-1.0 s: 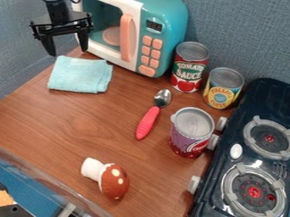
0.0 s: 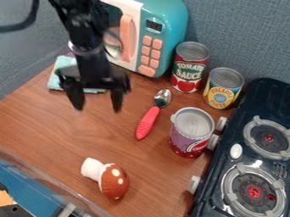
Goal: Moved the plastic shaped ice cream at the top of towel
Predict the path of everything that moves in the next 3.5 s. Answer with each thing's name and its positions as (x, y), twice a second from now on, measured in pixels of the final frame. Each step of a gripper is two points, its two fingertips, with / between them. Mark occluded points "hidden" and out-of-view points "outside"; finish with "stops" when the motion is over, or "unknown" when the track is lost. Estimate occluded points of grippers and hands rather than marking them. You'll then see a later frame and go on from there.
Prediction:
brown and white toy mushroom: (106, 178) (107, 178) (108, 178) (106, 172) (92, 142) (81, 85) (84, 54) (80, 65)
black robot gripper: (79, 110)/(117, 112) (87, 135)/(121, 141) (94, 161)/(125, 170) (98, 175)/(125, 187) (86, 144)/(112, 152) (76, 89)/(100, 90) (81, 58)/(101, 58) (77, 69)/(96, 68)

